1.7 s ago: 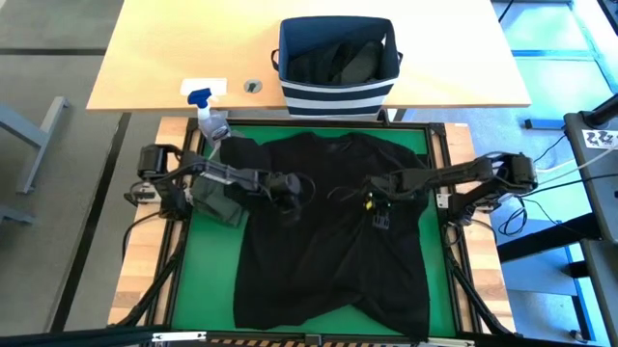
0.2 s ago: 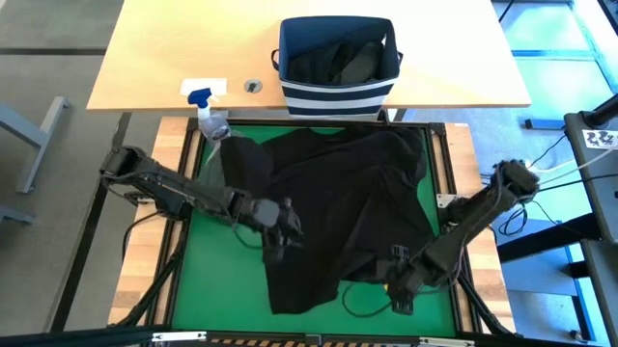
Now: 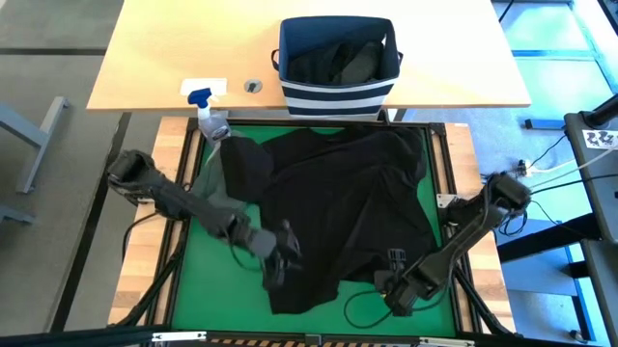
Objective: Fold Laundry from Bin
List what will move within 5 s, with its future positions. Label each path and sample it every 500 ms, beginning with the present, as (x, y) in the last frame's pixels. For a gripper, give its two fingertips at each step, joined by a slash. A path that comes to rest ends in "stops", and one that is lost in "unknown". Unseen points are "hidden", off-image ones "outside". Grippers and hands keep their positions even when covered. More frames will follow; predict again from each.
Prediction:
black t-shirt: (333, 206) (333, 206) (333, 208) (335, 214) (337, 226) stops
robot's left gripper: (303, 259)/(302, 268) (305, 305)/(304, 315) (301, 298)/(301, 305) (276, 319)/(275, 320) (268, 322)/(266, 329) (278, 285)/(276, 294) (276, 184)/(278, 190) (271, 159)/(277, 166) (279, 147)/(286, 151) (281, 148)/(288, 153) (275, 139)/(281, 144)
robot's right gripper: (385, 292)/(385, 277) (380, 284)/(380, 276) (380, 280)/(379, 278) (404, 311)/(404, 311) (400, 324)/(398, 315) (379, 277)/(378, 263) (353, 190)/(360, 182) (360, 163)/(373, 155) (362, 158)/(371, 151) (368, 150)/(376, 143) (380, 137)/(390, 131)

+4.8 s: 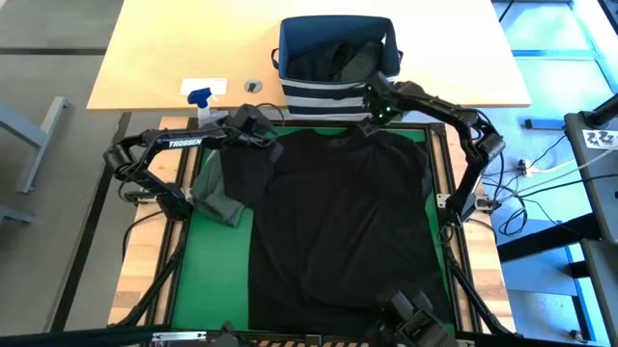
black t-shirt: (337, 227) (337, 227) (337, 227) (337, 227) (337, 227) (325, 232) (316, 236) stops
robot's left gripper: (279, 145)/(285, 149) (275, 139)/(280, 143) (276, 135)/(281, 142) (277, 133)/(283, 140) (281, 136)/(287, 143) (285, 140)/(290, 148) (284, 138)/(289, 146) (286, 141)/(291, 148) (307, 158)/(314, 164) (303, 154)/(310, 158) (308, 148)/(309, 148)
robot's right gripper: (369, 128)/(378, 123) (401, 152)/(411, 146) (407, 148)/(418, 144) (414, 152)/(420, 149) (409, 154)/(410, 154) (347, 149)/(347, 149) (311, 145)/(311, 145) (299, 156)/(304, 153) (346, 160)/(353, 149) (349, 165)/(355, 154) (349, 164)/(354, 153)

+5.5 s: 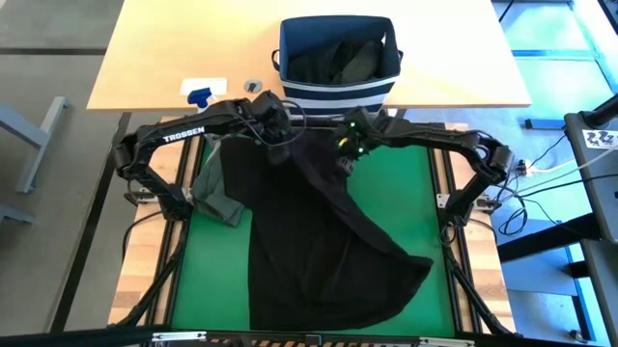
black t-shirt: (311, 234) (309, 234) (307, 233) (301, 228) (298, 225) stops
robot's left gripper: (285, 139)/(286, 140) (287, 139)/(287, 140) (273, 144)/(273, 145) (255, 131)/(255, 132) (244, 127)/(244, 128) (236, 124)/(239, 130) (253, 119)/(258, 126) (272, 138)/(278, 146) (269, 153)/(274, 161) (266, 158)/(266, 158) (237, 158)/(238, 159)
robot's right gripper: (330, 168)/(334, 158) (304, 182)/(311, 176) (292, 176)/(293, 176) (265, 173)/(265, 173) (245, 179)/(245, 178) (246, 192)/(249, 184) (287, 160)/(290, 150) (348, 171)/(351, 160) (348, 181)/(350, 171) (345, 180)/(347, 170) (340, 177)/(342, 166)

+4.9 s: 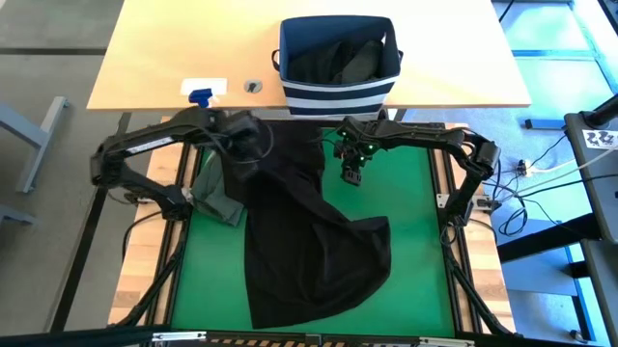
robot's left gripper: (244, 154)/(244, 155) (226, 171)/(230, 178) (258, 163)/(264, 170) (249, 162)/(255, 167) (249, 151)/(250, 152) (257, 160)/(262, 164) (257, 162)/(265, 170) (256, 160)/(263, 168) (255, 161)/(263, 169) (257, 166)/(261, 170) (246, 158)/(247, 160)
robot's right gripper: (341, 178)/(343, 167) (334, 173)/(337, 163) (331, 171)/(335, 162) (331, 171)/(335, 162) (331, 171)/(335, 162) (330, 170)/(334, 161) stops

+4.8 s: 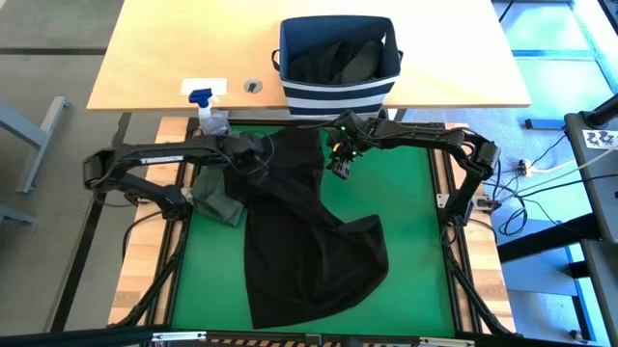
robot's left gripper: (254, 161)/(254, 161) (239, 156)/(241, 158) (221, 153)/(222, 154) (218, 158)/(225, 163) (225, 143)/(235, 150) (243, 169)/(249, 178) (248, 197)/(251, 208) (248, 198)/(250, 210) (249, 196)/(252, 208) (251, 195)/(254, 207) (265, 213)/(265, 226)
robot's right gripper: (327, 168)/(330, 158) (327, 168)/(330, 158) (327, 167)/(330, 157) (327, 167)/(330, 157) (328, 160)/(331, 150) (340, 189)/(340, 177) (363, 223)/(367, 211) (363, 220)/(368, 210) (367, 221)/(367, 220) (357, 252)/(357, 252) (333, 278)/(334, 278)

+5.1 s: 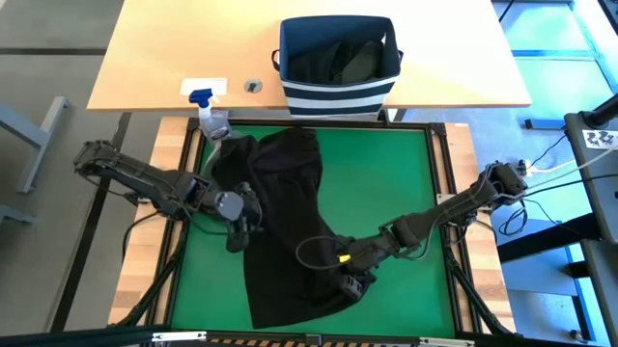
black t-shirt: (287, 227) (285, 227) (283, 226) (282, 226) (282, 226) (282, 226) (283, 226) (294, 226) (296, 227) (310, 226) (327, 224)
robot's left gripper: (263, 219)/(263, 231) (243, 230)/(244, 242) (237, 232)/(235, 245) (237, 231)/(235, 243) (238, 231)/(236, 244) (252, 261)/(250, 273) (254, 269)/(256, 281) (259, 267)/(262, 278) (263, 195)/(270, 204) (284, 169)/(288, 179) (300, 171)/(305, 179)
robot's right gripper: (330, 279)/(330, 279) (312, 272)/(313, 271) (276, 296)/(276, 295) (261, 314)/(261, 313) (260, 322)/(262, 315) (299, 312)/(301, 302) (321, 294)/(322, 285) (350, 300)/(351, 291) (340, 247)/(341, 238) (328, 218)/(330, 212) (358, 218)/(360, 211)

